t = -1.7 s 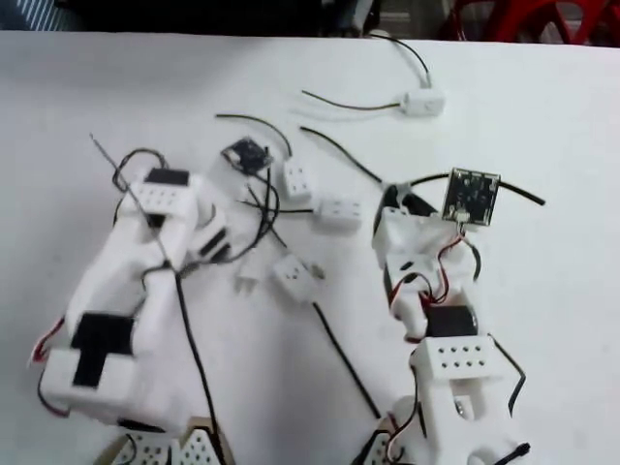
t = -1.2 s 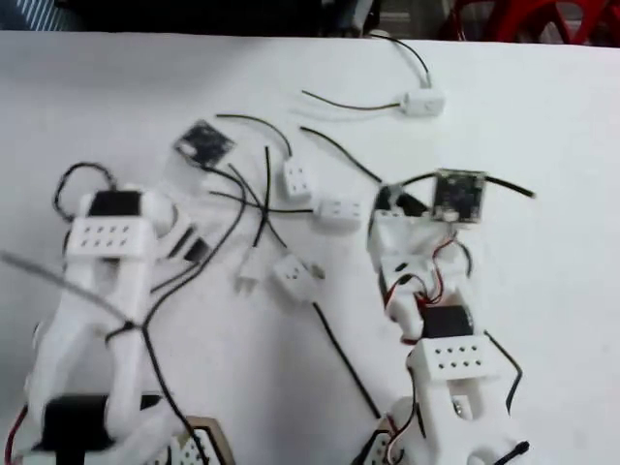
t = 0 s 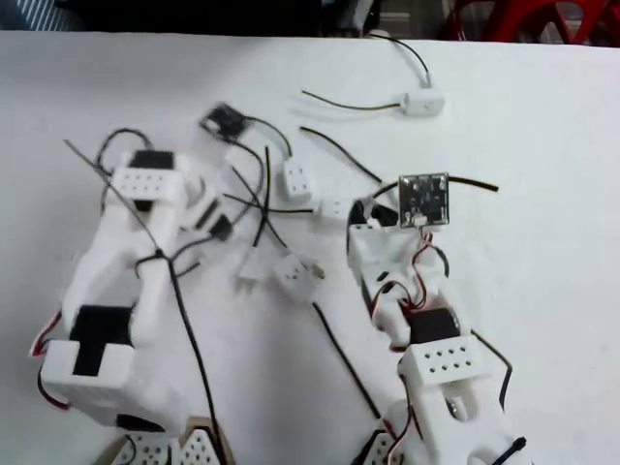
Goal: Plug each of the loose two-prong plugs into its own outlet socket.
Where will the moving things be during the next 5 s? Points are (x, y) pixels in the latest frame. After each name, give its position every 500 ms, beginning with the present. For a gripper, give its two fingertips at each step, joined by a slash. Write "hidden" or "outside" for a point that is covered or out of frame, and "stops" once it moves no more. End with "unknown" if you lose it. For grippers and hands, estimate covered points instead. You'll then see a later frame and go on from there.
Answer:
white outlet socket with black cord: (219, 244) hidden hidden (220, 246) (221, 245) (222, 245) (222, 245) (222, 245) (222, 245) (224, 249) (232, 219)
white two-prong plug with black cord: (367, 206) (367, 206) (367, 206) (367, 206) (367, 206) (344, 210) (272, 218) (235, 219) (229, 229) (233, 240) (242, 208)
left gripper: (229, 233)/(221, 225) (249, 262)/(241, 255) (242, 253)/(234, 245) (230, 251)/(222, 242) (212, 249)/(206, 240) (187, 261)/(184, 253) (169, 267)/(167, 258) (155, 263)/(153, 254) stops
right gripper: (357, 202)/(376, 206) (357, 202)/(376, 206) (357, 202)/(376, 206) (357, 202)/(376, 206) (357, 202)/(376, 206) (333, 209)/(353, 209) (263, 223)/(281, 213) (227, 223)/(243, 214) (220, 230)/(237, 223) (225, 241)/(241, 234) (235, 212)/(251, 202)

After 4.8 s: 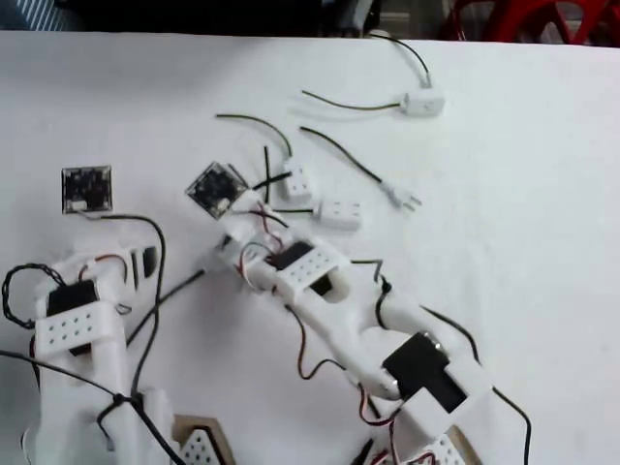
white outlet socket with black cord: (225, 252) (244, 169) (353, 90) (417, 101) (412, 109) (408, 118) stops
white two-prong plug with black cord: (232, 242) (257, 157) (369, 86) (432, 95) (430, 102) (427, 108) stops
white two-prong plug with black cord: (396, 195) (396, 195) (396, 195) (396, 195) (396, 195) (396, 195) (394, 201) (390, 209) (387, 216) (387, 215) (377, 209)
right gripper: (224, 244)/(240, 235) (252, 163)/(266, 152) (366, 90)/(380, 82) (425, 108)/(440, 97) (406, 148)/(426, 138) (387, 188)/(412, 178) (382, 203)/(406, 194) (381, 212)/(402, 204) (381, 220)/(399, 212) (379, 218)/(396, 212) (369, 212)/(386, 205)

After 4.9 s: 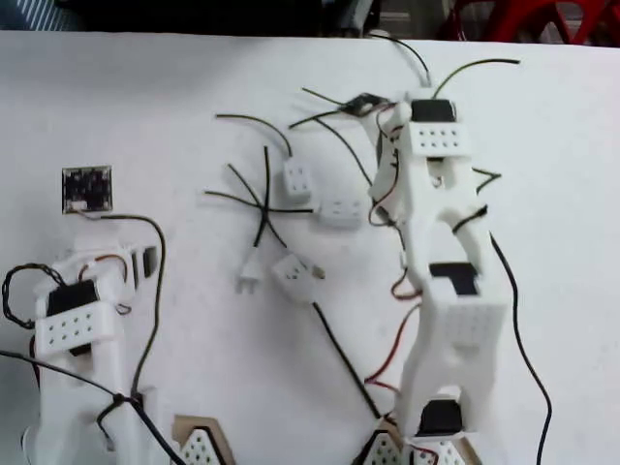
white two-prong plug with black cord: (386, 209) (343, 207) (297, 214) (251, 250) (250, 258) (298, 227) (412, 184) (452, 169) (466, 163) (466, 163) (456, 161)
white two-prong plug with black cord: (303, 264) (303, 264) (303, 264) (303, 264) (303, 264) (303, 264) (303, 264) (303, 264) (305, 263) (312, 258) (314, 257)
left gripper: (155, 263)/(153, 254) (156, 264)/(154, 255) (162, 261)/(161, 252) (195, 244)/(194, 235) (246, 241)/(243, 231) (252, 245)/(250, 235) (282, 236)/(276, 227) (318, 233)/(311, 225) (347, 231)/(340, 223) (350, 216)/(342, 208) (331, 174)/(325, 166)
right gripper: (378, 212)/(394, 205) (335, 212)/(352, 205) (289, 221)/(307, 213) (241, 257)/(260, 249) (239, 261)/(258, 252) (287, 231)/(308, 223) (402, 177)/(421, 187) (442, 158)/(461, 175) (457, 151)/(476, 170) (457, 151)/(476, 170) (447, 151)/(466, 168)

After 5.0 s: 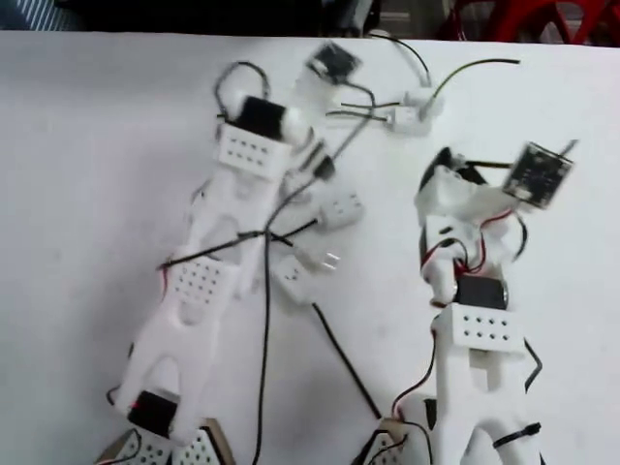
white two-prong plug with black cord: (456, 161) (399, 184) (356, 199) (349, 202) (347, 205) (347, 206) (350, 211) (358, 211) (366, 209) (362, 212) (355, 215)
left gripper: (331, 174)/(325, 166) (282, 126)/(277, 116) (212, 178)/(210, 168) (216, 224)/(214, 214) (225, 257)/(223, 247) (227, 263)/(225, 254) (229, 266)/(227, 258) stops
right gripper: (447, 151)/(466, 168) (389, 179)/(408, 185) (347, 198)/(365, 197) (340, 201)/(357, 201) (339, 204)/(356, 202) (340, 205)/(357, 203) (342, 210)/(359, 208) (349, 206)/(367, 207) (357, 202)/(374, 206) (354, 206)/(371, 208) (348, 211)/(365, 212)

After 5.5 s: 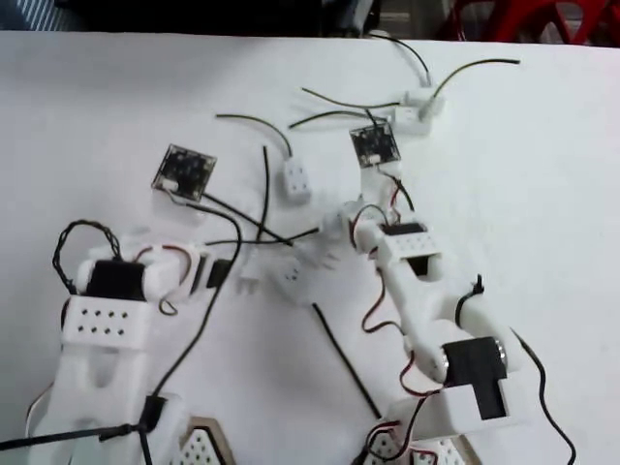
white two-prong plug with black cord: (349, 219) (431, 165) (454, 154) (452, 159) (445, 167) stops
white outlet socket with black cord: (340, 223) (419, 169) (442, 152) (437, 158) (426, 168) (421, 172) stops
white outlet socket with black cord: (295, 178) (295, 177) (295, 166) stops
white outlet socket with black cord: (294, 280) (294, 280) (294, 280) (294, 280) (294, 280) (294, 280) (294, 282) (293, 287) (291, 292) stops
left gripper: (230, 271)/(228, 263) (230, 271)/(228, 263) (230, 271)/(228, 263) (214, 263)/(213, 254) (195, 252)/(194, 243) (188, 248)/(186, 238) stops
right gripper: (342, 217)/(359, 215) (428, 158)/(442, 169) (450, 147)/(463, 160) (400, 190)/(418, 194) (332, 246)/(357, 240) (299, 269)/(325, 257) (294, 267)/(319, 254) (295, 260)/(319, 249) (296, 253)/(319, 243) (294, 251)/(318, 240) (290, 255)/(313, 242)

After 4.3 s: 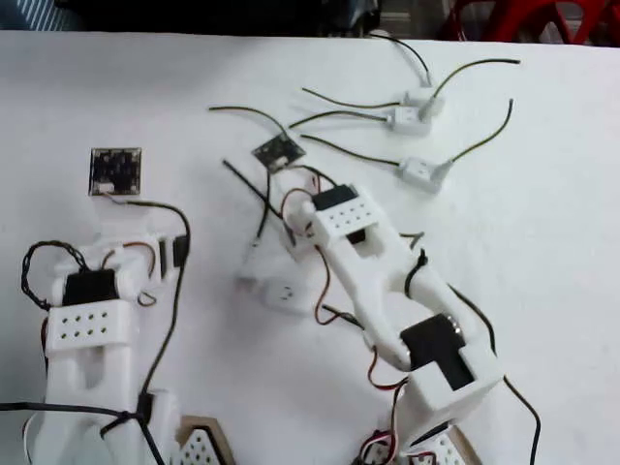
white two-prong plug with black cord: (310, 248) (309, 248) (310, 242) (316, 232) (314, 242) (312, 237) (292, 211) (289, 226) (301, 238) (326, 226) (380, 178)
left gripper: (188, 248)/(186, 238) (188, 248)/(186, 238) (188, 248)/(186, 238) (188, 248)/(186, 238) (188, 248)/(186, 238) (188, 248)/(186, 238) (188, 243)/(186, 233) (240, 207)/(238, 199) (295, 212)/(292, 203) (305, 220)/(301, 211) (259, 190)/(257, 181)
right gripper: (296, 249)/(320, 239) (292, 253)/(315, 241) (293, 247)/(316, 236) (303, 238)/(325, 228) (304, 247)/(322, 236) (302, 244)/(320, 232) (287, 227)/(304, 214) (277, 234)/(298, 226) (290, 241)/(312, 234) (316, 228)/(336, 224) (362, 171)/(388, 177)

